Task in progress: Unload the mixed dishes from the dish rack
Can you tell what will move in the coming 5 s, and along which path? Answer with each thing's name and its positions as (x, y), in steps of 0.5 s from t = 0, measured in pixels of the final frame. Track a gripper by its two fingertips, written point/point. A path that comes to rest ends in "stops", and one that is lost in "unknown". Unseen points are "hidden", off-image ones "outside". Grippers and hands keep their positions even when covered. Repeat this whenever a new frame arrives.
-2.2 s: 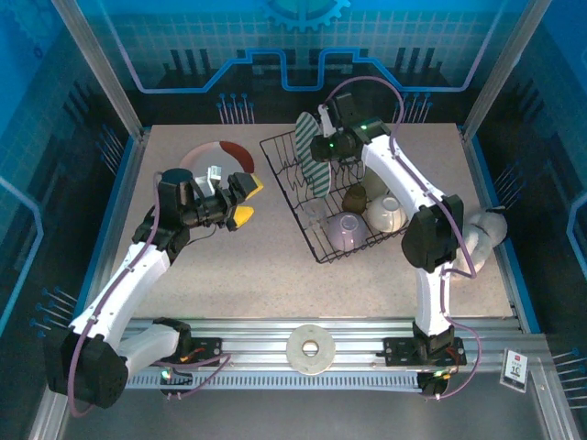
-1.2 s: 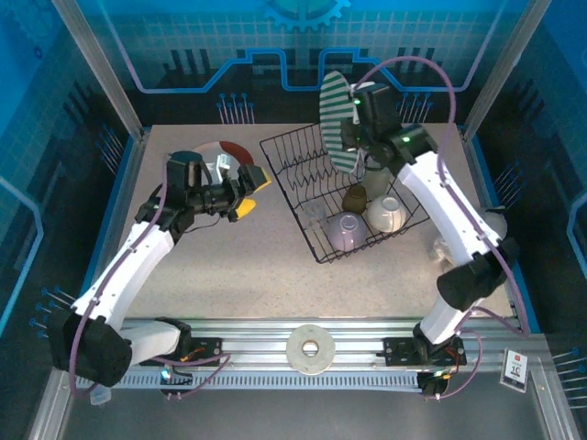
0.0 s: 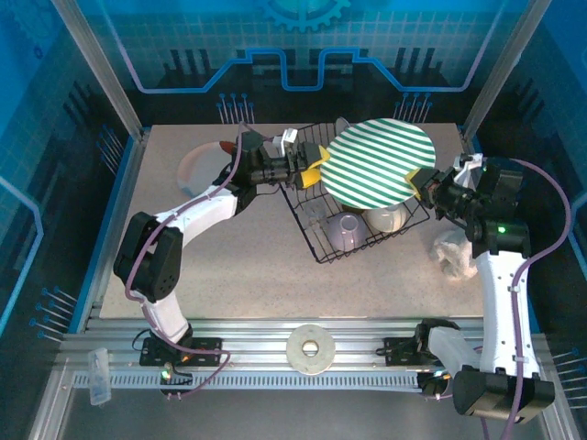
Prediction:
green and white striped plate: (378, 164) (375, 163) (372, 161) (331, 134) (256, 117) (209, 152) (214, 161) (215, 166) (216, 167) (219, 171) (219, 172)
robot's left gripper: (323, 172)/(329, 157) (328, 167)/(330, 160) (328, 162)/(328, 161) (298, 134)/(298, 134) (205, 137)/(205, 136) (180, 167)/(180, 167) (185, 173)/(185, 172) (187, 177)/(187, 177) (188, 179)/(189, 175) (189, 188)/(191, 172) (184, 192)/(191, 167)
robot's right gripper: (408, 176)/(408, 177) (406, 176)/(406, 177) (404, 174)/(404, 177) (384, 140)/(393, 162) (362, 134)/(374, 151) (351, 138)/(363, 153) (347, 141)/(359, 155) (347, 145)/(360, 159) stops

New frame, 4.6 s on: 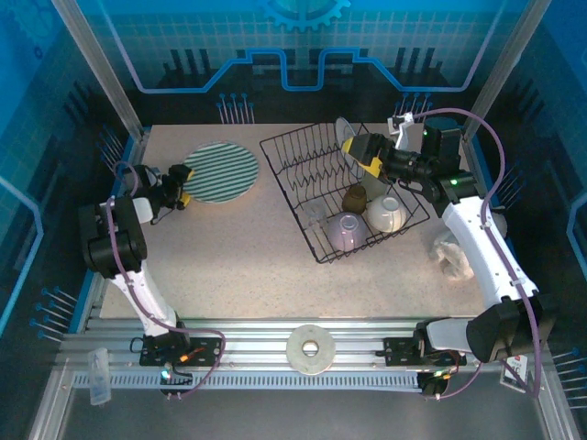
robot's left gripper: (189, 191)/(192, 172) (180, 192)/(189, 167) (183, 202)/(197, 177) (220, 216)/(235, 191) (225, 210)/(237, 183) (217, 202)/(227, 175) (214, 209)/(225, 181) (220, 202)/(234, 176) (234, 206)/(252, 189) (237, 219)/(255, 204) (237, 223)/(255, 207)
robot's right gripper: (345, 147)/(359, 161) (345, 149)/(359, 163) (345, 151)/(359, 164) (345, 151)/(359, 165) (345, 151)/(359, 165) (345, 152)/(358, 165) (346, 157)/(362, 169) (360, 155)/(388, 164) (341, 157)/(372, 151) (336, 155)/(361, 146) (346, 150)/(364, 142)

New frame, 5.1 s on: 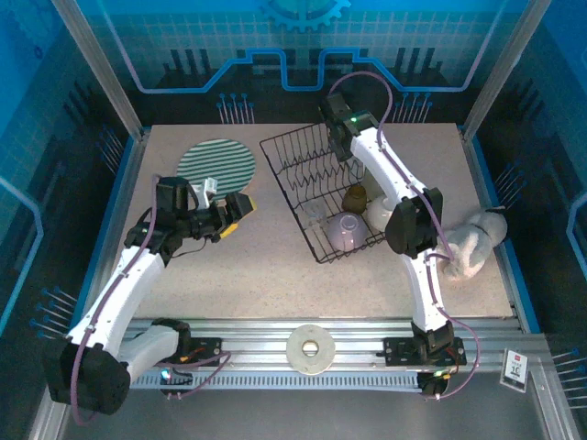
white plate with dark emblem: (350, 148) (350, 148) (350, 145) (352, 133) (352, 123) (345, 121) (316, 152) (299, 170) (299, 171) (298, 166) (294, 155)
robot's left gripper: (237, 223)/(255, 207) (239, 221)/(255, 204) (249, 214)/(258, 196) (250, 215)/(258, 196) (250, 216)/(258, 196) (249, 215)/(259, 197) (254, 203)/(264, 188) (266, 199)/(273, 189) (276, 191)/(276, 190) (277, 186)/(277, 185) (273, 175)/(274, 174)
robot's right gripper: (347, 148)/(364, 141) (352, 145)/(360, 142) (357, 145)/(359, 144) (360, 140)/(361, 139) (367, 123)/(368, 122) (368, 125)/(370, 125) (334, 165)/(335, 166) (328, 173)/(329, 174) (327, 176)/(329, 177) (327, 170)/(329, 171) (313, 154)/(330, 163)

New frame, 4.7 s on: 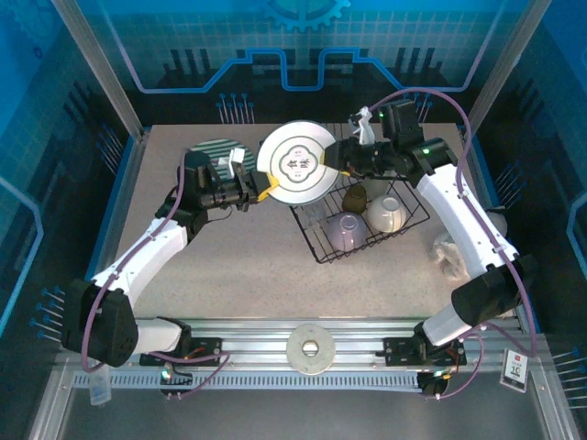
white plate with dark emblem: (298, 162) (291, 150) (273, 140) (219, 148) (217, 155) (217, 162) (217, 165) stops
robot's left gripper: (276, 183)/(277, 182) (272, 173)/(273, 172) (258, 163)/(259, 162) (212, 169)/(212, 167) (208, 176)/(208, 174) (209, 181)/(210, 179) (207, 186)/(209, 176) (201, 191)/(207, 164) (189, 204)/(201, 177) (237, 184)/(255, 163) (260, 211)/(276, 195)
robot's right gripper: (321, 162)/(330, 166) (312, 150)/(333, 162) (344, 132)/(365, 147) (349, 153)/(373, 164) (352, 164)/(377, 173) (355, 170)/(381, 179) (355, 173)/(382, 182) (358, 172)/(386, 181) (371, 172)/(403, 184) (372, 175)/(404, 186) (361, 161)/(391, 171)

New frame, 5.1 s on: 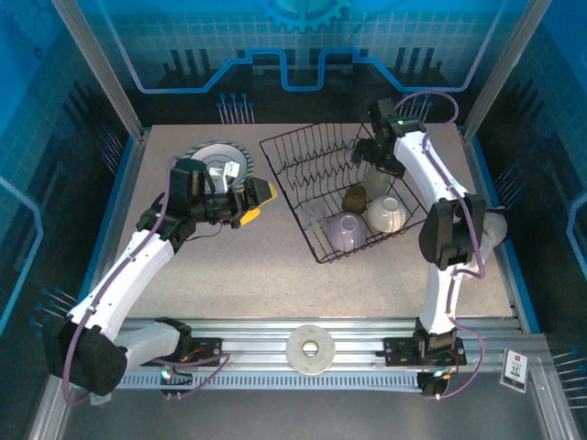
pale green translucent tumbler: (376, 180) (376, 180) (376, 180) (376, 177) (375, 161) (364, 146) (346, 155) (338, 158) (316, 163) (266, 172) (215, 181)
robot's left gripper: (260, 210)/(276, 194) (261, 211)/(276, 194) (263, 212)/(277, 194) (263, 214)/(275, 195) (262, 212)/(275, 194) (273, 188)/(283, 179) (298, 154)/(297, 152) (319, 158)/(315, 156) (318, 159)/(318, 159) (306, 155)/(306, 155) (231, 151)/(231, 151)
robot's right gripper: (361, 162)/(390, 172) (369, 166)/(395, 177) (373, 164)/(394, 174) (373, 164)/(387, 171) (380, 146)/(395, 154) (375, 131)/(387, 144) (361, 144)/(368, 158) (355, 146)/(361, 160) (353, 146)/(359, 160) (358, 137)/(371, 162) (366, 156)/(394, 171)

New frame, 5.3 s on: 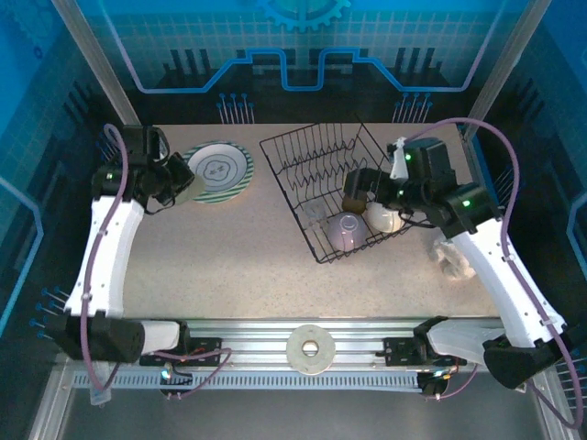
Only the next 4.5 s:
pale green translucent tumbler: (184, 186) (176, 185) (167, 185) (160, 184) (163, 183) (166, 181) (160, 182) (155, 182) (154, 182) hidden
robot's left gripper: (187, 178)/(188, 178) (166, 179)/(166, 178) (161, 172)/(162, 172) (162, 177)/(166, 176) (156, 188)/(177, 177) (146, 182)/(174, 166) (145, 180)/(174, 163) (150, 179)/(178, 161) (192, 157)/(219, 139) (219, 168)/(248, 157)
robot's right gripper: (349, 184)/(381, 192) (352, 209)/(386, 212) (332, 211)/(366, 213) (321, 201)/(355, 203) (319, 200)/(353, 202) (318, 200)/(351, 201) (321, 203)/(354, 204) (322, 204)/(354, 204) (314, 200)/(345, 198) (306, 199)/(332, 195)

